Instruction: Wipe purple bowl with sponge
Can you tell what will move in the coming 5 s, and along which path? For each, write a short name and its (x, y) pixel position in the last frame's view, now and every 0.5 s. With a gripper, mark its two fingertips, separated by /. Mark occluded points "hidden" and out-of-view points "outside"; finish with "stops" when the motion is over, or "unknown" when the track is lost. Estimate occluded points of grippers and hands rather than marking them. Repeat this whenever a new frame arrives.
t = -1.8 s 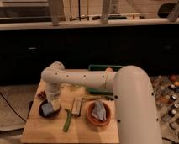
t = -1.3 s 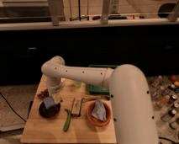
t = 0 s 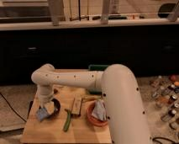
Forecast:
blue sponge: (43, 114) (49, 112) (47, 104) (43, 110) (41, 114) (48, 112) (49, 111) (46, 111) (43, 111) (45, 110) (49, 108)
robot's right gripper: (45, 112)/(43, 111) (52, 110)/(50, 109) (49, 102)/(48, 101) (41, 104)/(40, 103) (44, 114)/(42, 113) (53, 112)/(51, 111) (54, 105)/(53, 103) (50, 101)/(48, 100) (43, 107)/(41, 106) (49, 109)/(47, 108) (53, 106)/(51, 104)

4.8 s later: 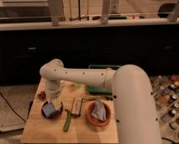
blue sponge: (49, 110) (50, 106) stops
robot's right gripper: (52, 108)/(51, 107) (52, 104)/(51, 103) stops

